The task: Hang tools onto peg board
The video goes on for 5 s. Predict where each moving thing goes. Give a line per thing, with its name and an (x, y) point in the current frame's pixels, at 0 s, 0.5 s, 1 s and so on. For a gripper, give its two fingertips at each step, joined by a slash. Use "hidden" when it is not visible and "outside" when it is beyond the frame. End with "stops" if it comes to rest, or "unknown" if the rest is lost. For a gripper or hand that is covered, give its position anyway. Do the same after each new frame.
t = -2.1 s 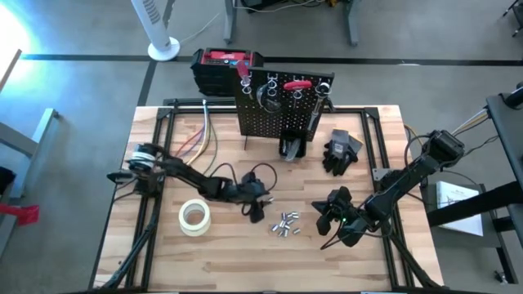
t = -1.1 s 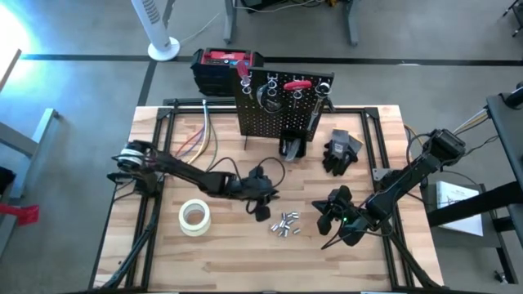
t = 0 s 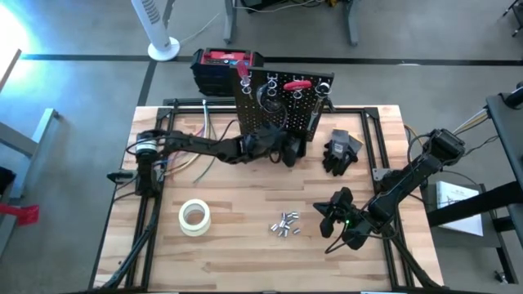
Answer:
small silver socket: (280, 233) (280, 233) (280, 233) (280, 233) (280, 233) (280, 232) (278, 229) (278, 228) (279, 221) stops
robot's left gripper: (295, 136)/(297, 137) (290, 138)/(298, 148) (288, 167)/(292, 181) (272, 200)/(275, 213) (271, 216)/(273, 230) (279, 225)/(282, 238) (272, 227)/(273, 232) (272, 226)/(273, 229) (283, 199)/(284, 202) (295, 146)/(296, 149) (293, 132)/(295, 135)

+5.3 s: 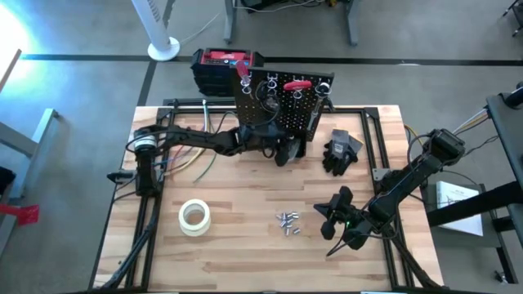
grey utility knife: (293, 150) (290, 177) (289, 192) (288, 199) (287, 205) (288, 203) (289, 200) (290, 195) (291, 188) stops
silver socket: (284, 216) (284, 216) (284, 216) (284, 216) (284, 216) (285, 215) (285, 212) (285, 200) (282, 191) stops
robot's left gripper: (294, 135)/(296, 141) (291, 158)/(292, 163) (276, 194)/(276, 201) (272, 213)/(271, 219) (279, 223)/(277, 229) (282, 224)/(280, 230) (285, 217)/(285, 228) (284, 205)/(285, 218) (282, 188)/(287, 199) (278, 181)/(283, 190) (278, 187)/(279, 190)

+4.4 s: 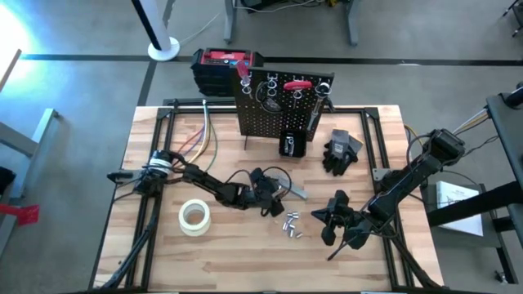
silver socket: (280, 191) (280, 192) (281, 186) (284, 170) (287, 154) (289, 145) stops
silver socket: (295, 216) (295, 216) (295, 216) (295, 216) (295, 216) (295, 216) (295, 216) (294, 216) (293, 214) (288, 210) (285, 206)
silver socket: (289, 216) (289, 216) (289, 216) (289, 216) (289, 216) (289, 216) (289, 216) (283, 216) (274, 216) (267, 214) (260, 213)
small silver socket: (285, 226) (285, 226) (285, 226) (285, 226) (285, 226) (285, 226) (285, 226) (279, 223) (275, 223) (273, 223) (268, 222)
small silver socket: (275, 222) (276, 222) (276, 221) (276, 221) (276, 221) (276, 221) (276, 221) (276, 221) (281, 210) (275, 210) (267, 216)
robot's left gripper: (279, 181)/(284, 191) (278, 187)/(279, 190) (283, 184)/(284, 187) (289, 151)/(291, 154) (290, 145)/(294, 155) (274, 185)/(277, 198) (266, 202)/(267, 216) (260, 188)/(264, 201) (256, 191)/(259, 203) (252, 192)/(255, 204) (252, 194)/(255, 206)
robot's right gripper: (312, 213)/(312, 213) (312, 213)/(312, 213) (312, 213)/(312, 213) (311, 210)/(311, 210) (305, 209)/(306, 208) (295, 226)/(296, 217) (294, 219)/(295, 211) (294, 215)/(295, 214) (290, 217)/(290, 216) (285, 208)/(286, 200) (285, 210)/(285, 202)

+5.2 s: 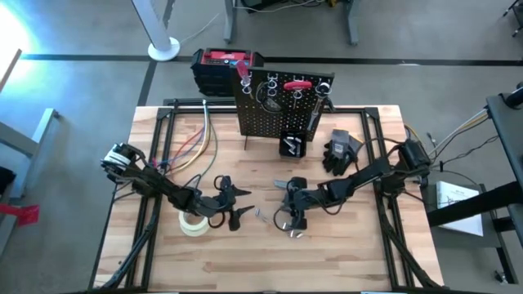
silver socket: (284, 205) (284, 205) (288, 170) (293, 148) stops
small silver socket: (265, 221) (260, 226) (256, 231) stops
small silver socket: (265, 219) (273, 220) (275, 222) (275, 222) (275, 222) (275, 222) (276, 221) (274, 219) (269, 219) (265, 219) hidden
robot's left gripper: (251, 194)/(254, 206) (251, 194)/(254, 206) (250, 195)/(253, 206) (250, 199)/(253, 211) (251, 200)/(253, 211) (254, 201)/(256, 213) (255, 202)/(258, 214) (255, 202)/(258, 214) (251, 204)/(254, 215) (246, 203)/(250, 214) (258, 213)/(258, 217)
robot's right gripper: (283, 210)/(283, 203) (283, 208)/(283, 207) (287, 164)/(287, 163) (290, 149)/(295, 143) (281, 196)/(284, 188) (271, 225)/(273, 216) (278, 222)/(281, 215) (282, 220)/(282, 219) (266, 219)/(268, 213) (263, 216)/(268, 207) (263, 215)/(267, 206)

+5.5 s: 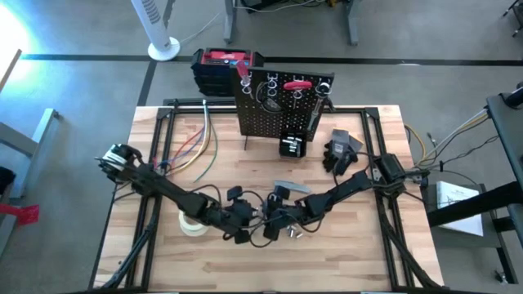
silver socket: (256, 213) (256, 212) (258, 212) (264, 205) (275, 194) (291, 173) (293, 150) (293, 146) stops
small silver socket: hidden (255, 227) (256, 227) (256, 227) (257, 226) (259, 226) (262, 225) (264, 223) (268, 221) (271, 218) (275, 216)
robot's right gripper: (258, 216)/(261, 206) (258, 218)/(260, 205) (255, 218)/(259, 203) (259, 214)/(261, 209) (267, 210)/(268, 207) (292, 172)/(294, 169) (297, 148)/(302, 143) (289, 167)/(295, 157) (292, 222)/(293, 211) (301, 243)/(300, 232) (299, 244)/(299, 236)

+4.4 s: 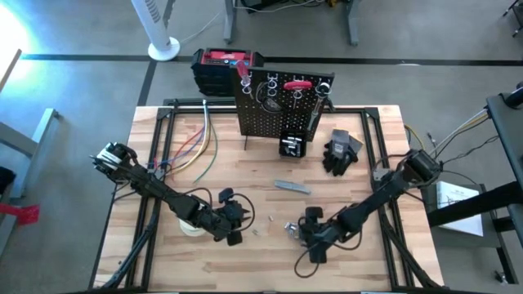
silver socket: (288, 225) (288, 225) (288, 225) (285, 224) (282, 220) (280, 219) (279, 217) stops
silver socket: (291, 233) (291, 233) (289, 232) (286, 231) (286, 231) (286, 231) (284, 230) stops
silver socket: (297, 236) (297, 236) (294, 235) (292, 235) (293, 236) (291, 237) (289, 225) (286, 192) (287, 152) stops
small silver socket: (270, 219) (275, 216) (277, 214) (281, 212) (284, 209) (287, 207) (290, 205) (294, 203) (296, 201) (298, 200) hidden
robot's right gripper: (302, 244)/(301, 232) (299, 244)/(299, 236) (298, 238)/(298, 235) (296, 240)/(296, 231) (294, 241)/(293, 232) (292, 241)/(292, 234) (292, 238)/(292, 236) (283, 190)/(284, 188) (289, 150)/(291, 149) (287, 152)/(296, 144) (281, 212)/(281, 200)

